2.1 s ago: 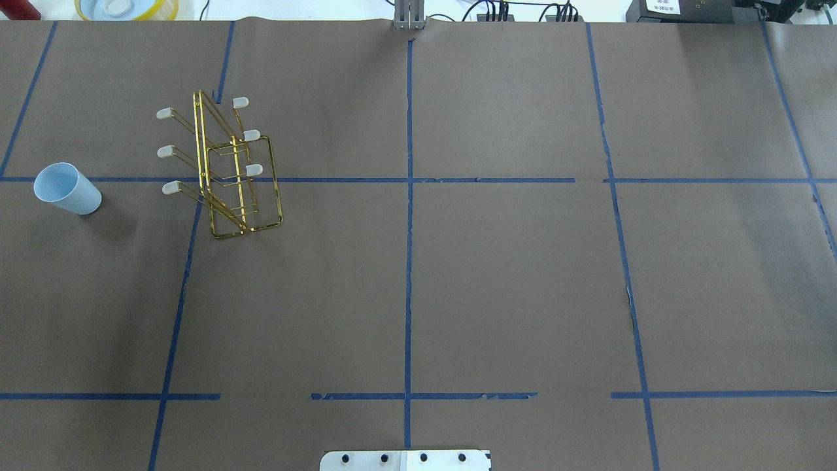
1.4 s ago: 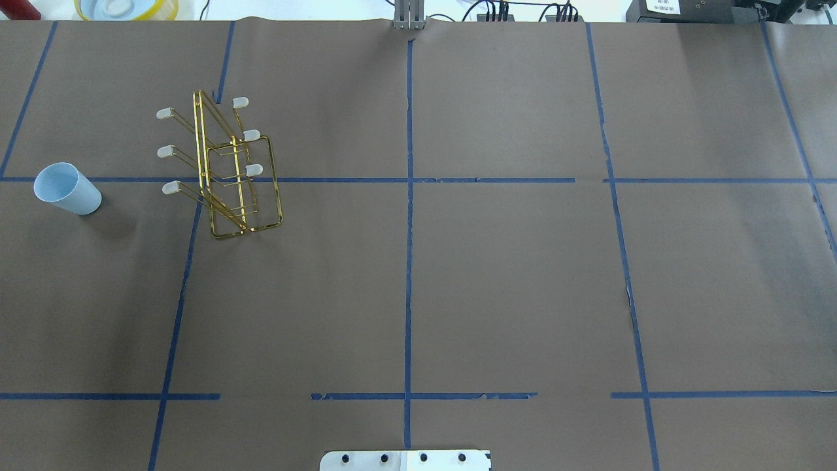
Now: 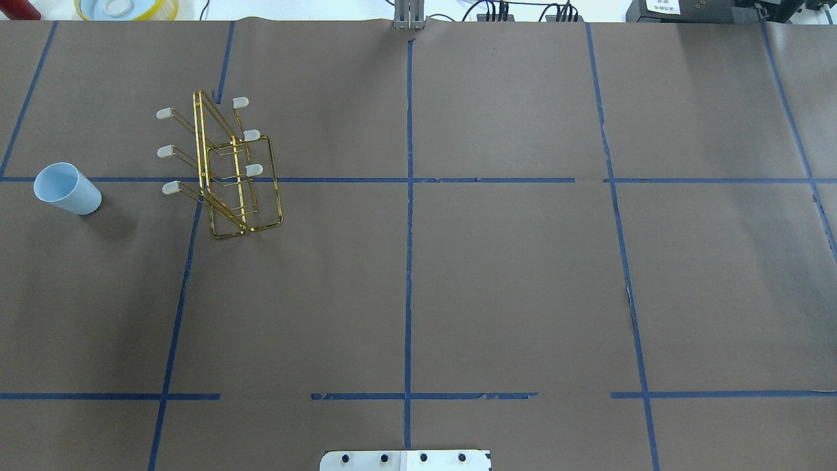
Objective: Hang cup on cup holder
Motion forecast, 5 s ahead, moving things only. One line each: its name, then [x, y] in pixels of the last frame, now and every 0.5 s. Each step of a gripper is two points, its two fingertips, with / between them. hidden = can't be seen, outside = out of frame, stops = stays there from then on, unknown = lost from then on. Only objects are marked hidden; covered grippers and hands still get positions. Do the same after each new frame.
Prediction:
robot's left gripper: outside outside outside outside outside/[38, 95] outside/[47, 126] outside/[35, 152] outside/[33, 163] [3, 175]/[55, 170] [12, 181]/[64, 177] [27, 185]/[78, 182]

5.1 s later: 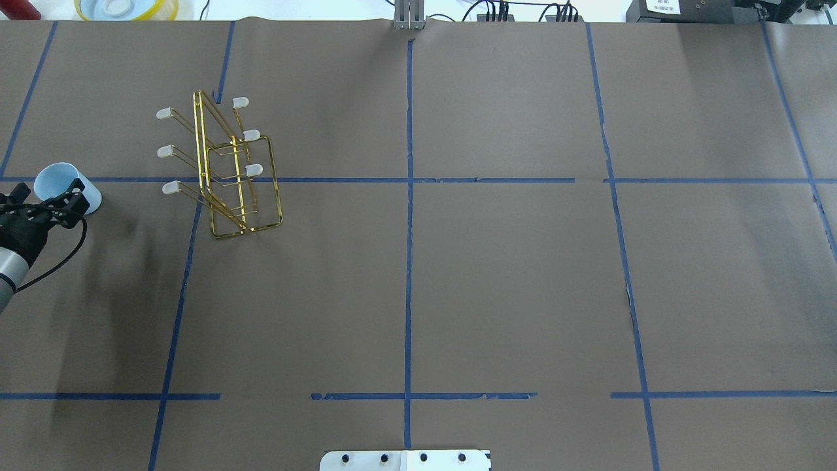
light blue cup: [67, 188] [67, 188] [67, 188] [67, 188] [67, 188] [66, 186] [64, 182] [65, 183] [65, 178] [64, 164] [54, 145]
robot's left gripper: [28, 186]/[79, 182] [32, 191]/[82, 188] [44, 195]/[93, 193] [46, 202]/[94, 200] [50, 198]/[98, 195] [50, 184]/[97, 180] [52, 183]/[99, 180] [58, 188]/[104, 184] [68, 185]/[102, 182] [72, 171]/[105, 170] [55, 149]/[94, 154]

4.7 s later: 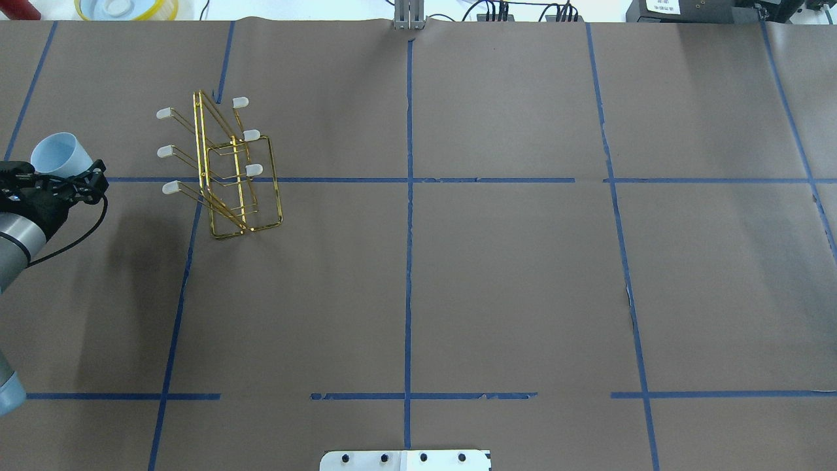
light blue cup: [64, 160] [49, 138] [51, 122] [49, 108] [42, 107] [32, 115] [35, 135] [53, 159] [83, 171] [110, 174] [128, 175]
robot's left gripper: [67, 164]/[102, 164] [49, 140]/[90, 147] [41, 117]/[86, 135] [30, 95]/[75, 123] [5, 78]/[45, 111] outside/[19, 111] [6, 93]/[14, 123] [45, 126]/[36, 150] [81, 142]/[67, 161] [104, 145]/[89, 163] [130, 148]/[114, 165]

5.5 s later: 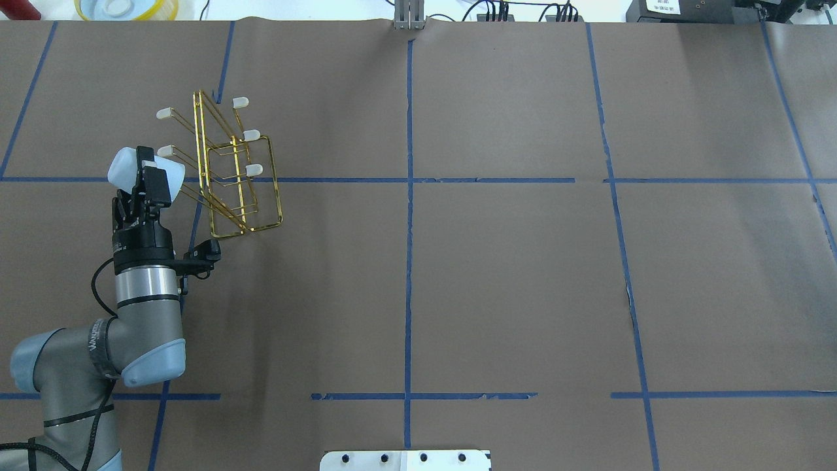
light blue cup: [146, 175] [157, 182] [164, 189] [173, 196] [180, 200] stops
robot's left gripper: [144, 149]/[127, 165] [156, 156]/[139, 171] [162, 162]/[144, 177] [166, 164]/[142, 184] [164, 163]/[140, 184] [129, 160]/[113, 182] [55, 155]/[64, 179] outside/[50, 177] [3, 161]/[78, 184] [27, 157]/[96, 184] [26, 140]/[86, 169]

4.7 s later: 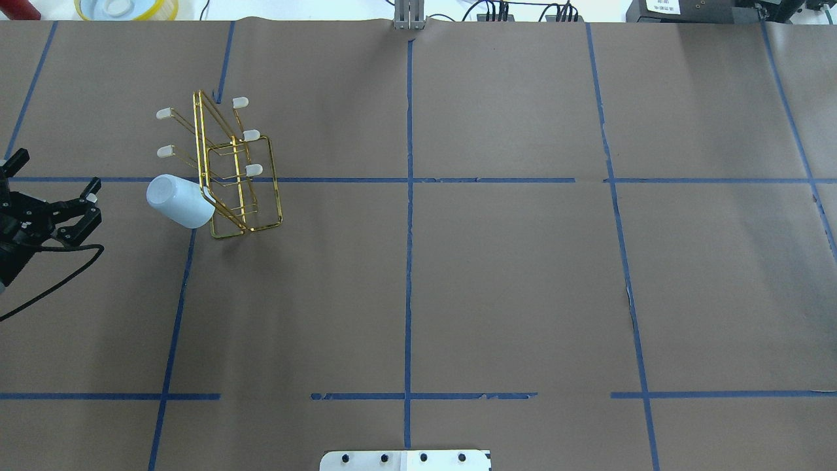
robot's left gripper: [30, 152]/[96, 179] [21, 139]/[76, 170] outside/[25, 189] outside outside outside outside outside outside outside outside

